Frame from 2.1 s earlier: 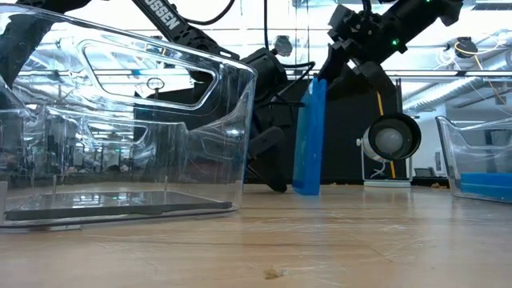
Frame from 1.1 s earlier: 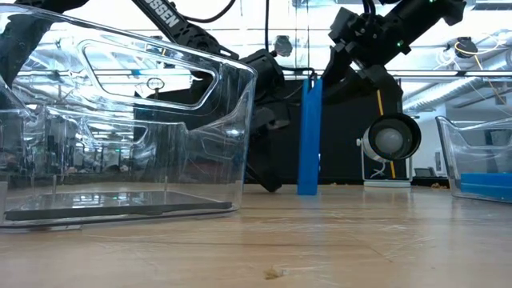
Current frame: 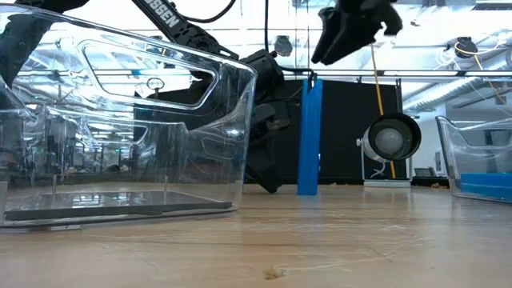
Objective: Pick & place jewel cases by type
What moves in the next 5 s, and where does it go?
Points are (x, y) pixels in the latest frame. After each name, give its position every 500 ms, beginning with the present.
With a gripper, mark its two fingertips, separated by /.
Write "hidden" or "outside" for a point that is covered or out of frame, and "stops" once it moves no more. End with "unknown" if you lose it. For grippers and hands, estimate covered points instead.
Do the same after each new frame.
translucent blue case: (310, 137) (307, 137) (305, 137) (306, 138) (306, 139) (312, 140) (331, 112) (352, 69) (383, 12) hidden (444, 2)
robot's left gripper: (265, 203)/(267, 199) (264, 203)/(266, 199) (264, 203)/(266, 199) (264, 203)/(266, 199) (263, 203)/(265, 199) (263, 203)/(265, 199) (270, 200)/(273, 196) (270, 186)/(274, 182) (287, 160)/(289, 153) (284, 40)/(279, 27) (220, 45)/(215, 31)
robot's right gripper: (321, 67)/(314, 63) (320, 99)/(308, 93) (309, 103)/(297, 94) (307, 102)/(295, 92) (309, 108)/(298, 101) (321, 116)/(310, 111) (335, 140)/(335, 140) (361, 61)/(361, 61) outside outside outside

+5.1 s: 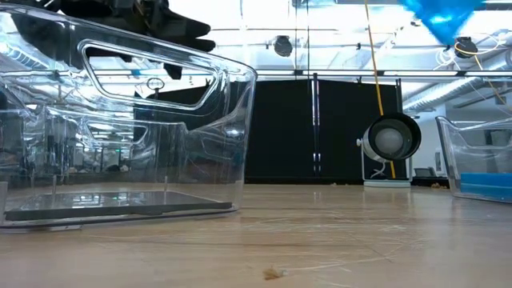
translucent blue case: (444, 2) (487, 46) (508, 70) (506, 102) (507, 105) (509, 104) (506, 120) (501, 150) (498, 167) stops
robot's left gripper: (217, 42)/(212, 28) (214, 34)/(206, 20) (210, 25)/(200, 9) (209, 29)/(199, 12) stops
robot's right gripper: outside outside outside outside outside outside outside outside (452, 12)/(422, 33) (384, 60)/(373, 71) (374, 55)/(370, 64)

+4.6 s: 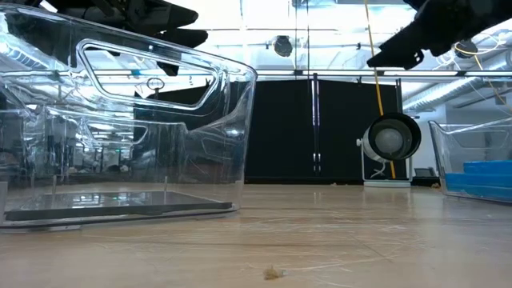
robot's left gripper: (209, 33)/(199, 15) (209, 33)/(199, 15) (209, 33)/(199, 15) (209, 33)/(199, 15) (209, 33)/(199, 15) (209, 33)/(199, 15) (211, 26)/(202, 8) (194, 28)/(177, 2) outside outside outside
robot's right gripper: (380, 53)/(370, 65) (375, 63)/(372, 72) (378, 101)/(381, 105) (384, 97)/(386, 101) (388, 92)/(390, 96) stops

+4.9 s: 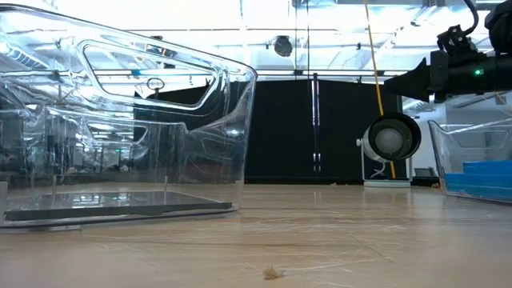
clear plastic bin with black case: (120, 128) (115, 129) (109, 131) (72, 140) (59, 142) (58, 142) (63, 143) (96, 150) (121, 155) stops
robot's left gripper: outside (133, 45)/(133, 45) (114, 99)/(114, 98) (17, 130)/(17, 130) (42, 90)/(42, 90) outside outside outside (48, 117)/(48, 117) outside outside

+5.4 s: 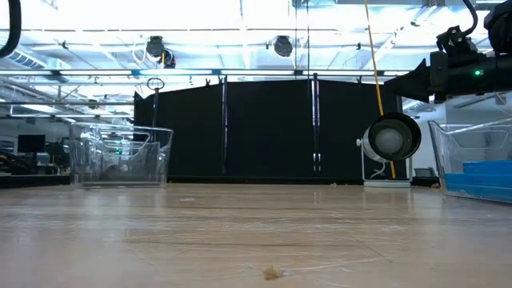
clear and black jewel case: hidden hidden (127, 177) (127, 177) (127, 177) (127, 177) (166, 177) (216, 177) stops
clear and black jewel case: hidden hidden (120, 189) (120, 189) (120, 189) (120, 189) (140, 189) (166, 189) stops
robot's left gripper: outside outside (228, 128)/(228, 128) (186, 97)/(186, 97) (22, 85)/(21, 85) (2, 187)/(2, 187) (76, 187)/(76, 187) (228, 116)/(229, 114) (272, 23)/outside (310, 112)/(312, 112) (326, 128)/(326, 128)

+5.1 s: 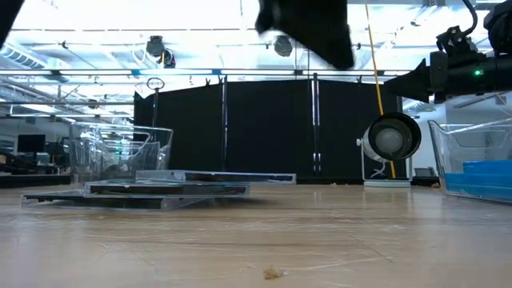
robot's left gripper: (342, 82)/(342, 82) (197, 18)/(197, 18) (133, 24)/(133, 23) (114, 52)/(114, 52) (110, 79)/(108, 77) (111, 97)/(109, 95) (112, 95)/(109, 90) (112, 94)/(110, 90) (112, 93)/(110, 90) (110, 105)/(108, 102) (109, 109)/(107, 105)
robot's right gripper: (387, 93)/(393, 97) (387, 94)/(393, 98) (387, 91)/(392, 97) (387, 81)/(391, 99) (388, 74)/(390, 94) (390, 60)/(391, 81) (389, 68)/(384, 90) (407, 38)/(388, 65) outside/(373, 3) (300, 151)/(275, 119) (284, 197)/(262, 157)

